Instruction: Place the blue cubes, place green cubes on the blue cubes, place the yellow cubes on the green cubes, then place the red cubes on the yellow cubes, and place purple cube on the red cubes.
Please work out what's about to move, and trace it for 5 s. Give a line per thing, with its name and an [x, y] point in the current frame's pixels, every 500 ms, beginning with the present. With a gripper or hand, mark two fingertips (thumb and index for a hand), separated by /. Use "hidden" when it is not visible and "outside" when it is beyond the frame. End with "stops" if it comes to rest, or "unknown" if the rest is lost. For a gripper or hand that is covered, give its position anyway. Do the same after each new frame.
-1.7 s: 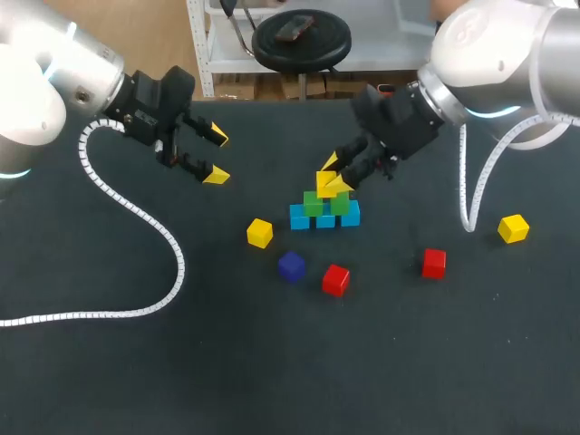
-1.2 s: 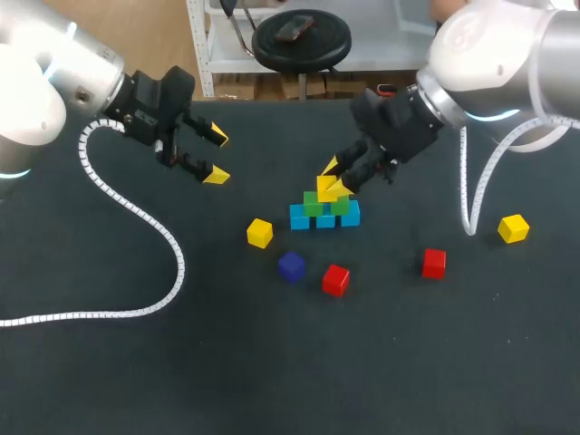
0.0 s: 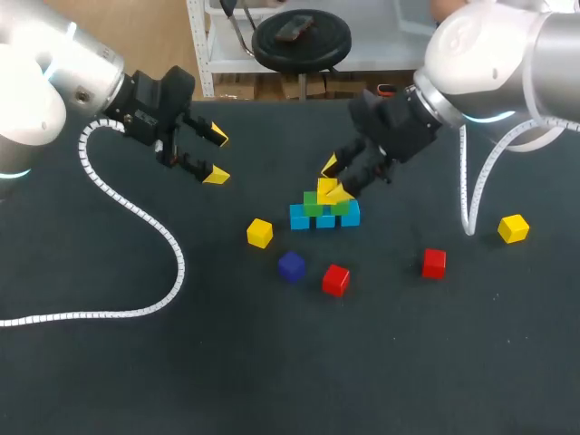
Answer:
robot's right gripper: [331, 197]/[326, 177] [343, 188]/[337, 159] [346, 189]/[346, 187] [339, 206]/[339, 206] [336, 203]/[336, 203] [336, 202]/[336, 201] [332, 208]/[332, 207] [335, 204]/[335, 204] [337, 201]/[337, 201] [336, 199]/[336, 198] [336, 196]/[336, 196]

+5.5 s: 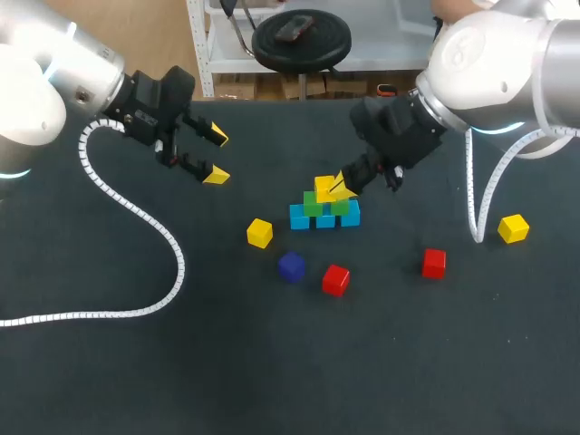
hand on the right: outside outside outside outside outside outside outside outside outside [547, 29]/[552, 49] [552, 66]/[562, 85]
robot's right gripper: [334, 195]/[334, 195] [349, 188]/[349, 187] [370, 191]/[368, 180] [419, 199]/[410, 159] [475, 215]/[465, 175] [535, 237]/[514, 194] [539, 233]/[520, 192] [538, 245]/[512, 203] [549, 242]/[527, 202] [551, 244]/[523, 206] [534, 245]/[505, 208]

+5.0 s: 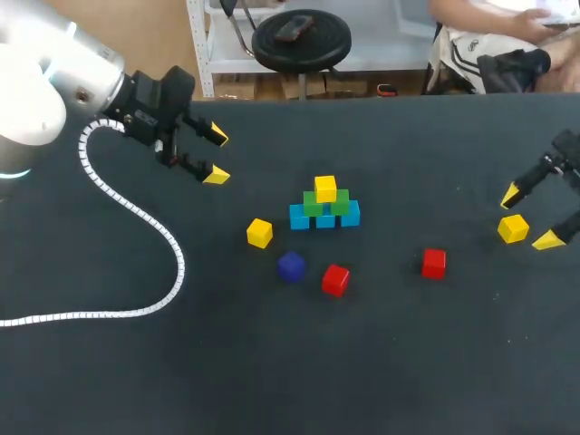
yellow cube: [513, 228] [513, 228] [500, 227] [488, 226] [474, 226] [470, 227] [470, 227] [470, 227] [470, 227] [470, 228] [471, 220]
hand on the right: [552, 66]/[562, 85] [545, 73]/[549, 88] [548, 68]/[551, 82] [552, 63]/[553, 76] [548, 57]/[547, 74] [543, 56]/[539, 73] [541, 56]/[542, 74] [539, 56]/[546, 76] [539, 57]/[546, 77] [539, 57]/[545, 75] [540, 56]/[541, 72]
robot's right gripper: [534, 245]/[505, 208] [527, 246]/[501, 210] [517, 232]/[509, 219] [506, 222]/[501, 210] [477, 232]/[474, 219] [473, 233]/[469, 218] [489, 241]/[474, 202] [491, 238]/[474, 201] [490, 243]/[470, 206] [480, 239]/[466, 212] [478, 222]/[472, 209]

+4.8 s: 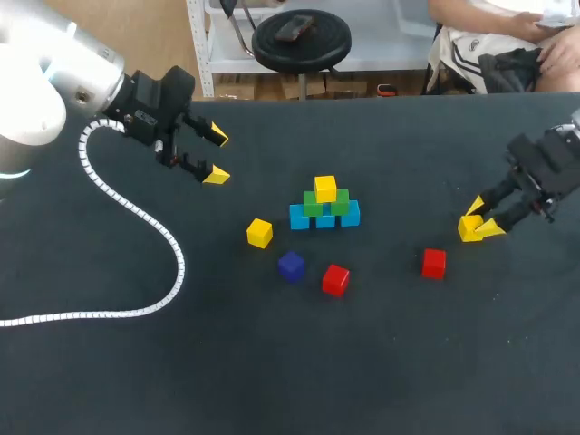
yellow cube: [470, 228] [472, 208] [455, 197] [457, 197] [445, 197] [406, 175] [375, 189] [360, 181] [356, 179] [359, 178] [361, 178]
hand on the left: [542, 17]/[559, 31] [546, 19]/[553, 36] [546, 20]/[547, 36] [547, 19]/[546, 35] [547, 19]/[546, 35] [547, 19]/[546, 35] outside outside outside outside outside
hand on the right: [539, 57]/[542, 71] [540, 54]/[539, 74] [530, 54]/[535, 66] [534, 49]/[536, 64] [537, 42]/[542, 53] outside outside outside outside outside outside
robot's right gripper: [477, 232]/[470, 220] [479, 211]/[473, 199] [460, 200]/[455, 188] [462, 200]/[457, 188] [452, 200]/[446, 187] [413, 179]/[407, 166] [381, 193]/[376, 179] [365, 185]/[360, 171] [361, 182]/[356, 169] [362, 184]/[357, 171] [368, 179]/[365, 167]

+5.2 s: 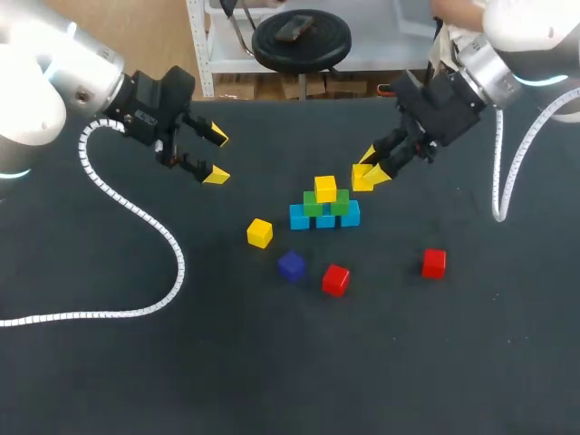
yellow cube: [362, 178] [356, 181] [350, 185] [347, 186] stops
robot's left gripper: [224, 143]/[224, 177] [224, 143]/[224, 177] [224, 143]/[224, 177] [224, 143]/[224, 177] [224, 143]/[224, 177] [224, 143]/[224, 177] [224, 143]/[224, 177] [224, 143]/[224, 177] [224, 143]/[224, 177] [224, 143]/[224, 177] [237, 145]/[234, 183]
robot's right gripper: [367, 180]/[364, 169] [358, 183]/[355, 171] [354, 189]/[351, 177] [350, 189]/[347, 177] [347, 190]/[344, 179] [348, 190]/[345, 179] [349, 196]/[343, 175] [360, 189]/[349, 154] [384, 183]/[375, 147] [396, 187]/[387, 151] [396, 187]/[387, 151]

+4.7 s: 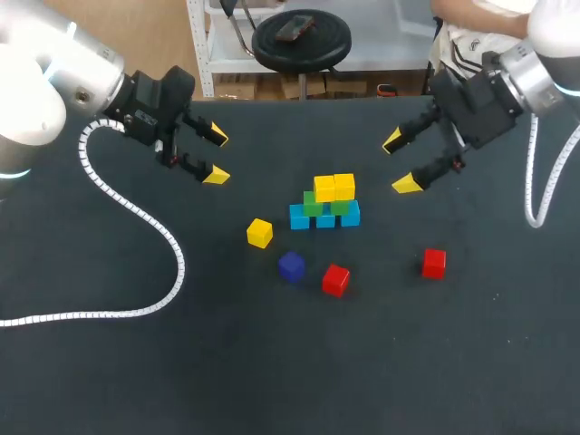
yellow cube: [260, 233] [260, 233] [260, 233] [260, 233] [260, 233] [260, 233] [260, 233] [262, 231] [263, 228] [264, 223] [265, 219]
robot's left gripper: [224, 143]/[224, 177] [256, 155]/[246, 194] [241, 193]/[222, 227] [250, 200]/[233, 235] [258, 206]/[244, 242] [260, 208]/[247, 243] [260, 207]/[248, 242] [264, 206]/[251, 241] [264, 209]/[253, 238] [268, 211]/[256, 239] [250, 198]/[249, 210]

